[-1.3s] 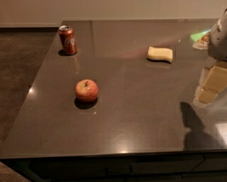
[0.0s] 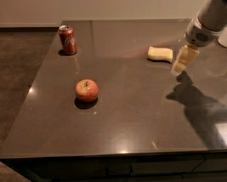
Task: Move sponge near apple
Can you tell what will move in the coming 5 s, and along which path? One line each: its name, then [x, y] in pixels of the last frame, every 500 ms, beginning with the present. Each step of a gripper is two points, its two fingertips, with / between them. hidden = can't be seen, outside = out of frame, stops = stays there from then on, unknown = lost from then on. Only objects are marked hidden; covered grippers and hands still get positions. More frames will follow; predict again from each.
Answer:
yellow sponge: [160, 54] [160, 54] [160, 54] [160, 54] [160, 54] [157, 55] [154, 55] [151, 56] [146, 60] [140, 66] [133, 74]
robot gripper: [175, 74]/[177, 62] [170, 68]/[172, 58] [165, 66]/[168, 55] [160, 65]/[164, 54] [155, 64]/[160, 53] [155, 63]/[159, 53] [154, 62]/[157, 53] [152, 63]/[155, 54] [148, 67]/[151, 58] [143, 73]/[146, 63] [137, 82]/[139, 71]

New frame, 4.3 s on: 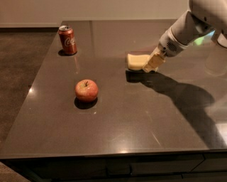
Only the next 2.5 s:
yellow sponge: [143, 63] [135, 71] [128, 80] [122, 87] [118, 90] [118, 90]
robot gripper: [145, 70]/[148, 61] [139, 79]/[141, 68] [133, 88]/[134, 76] [128, 95]/[127, 82] [125, 98]/[124, 84] [125, 102]/[125, 81]

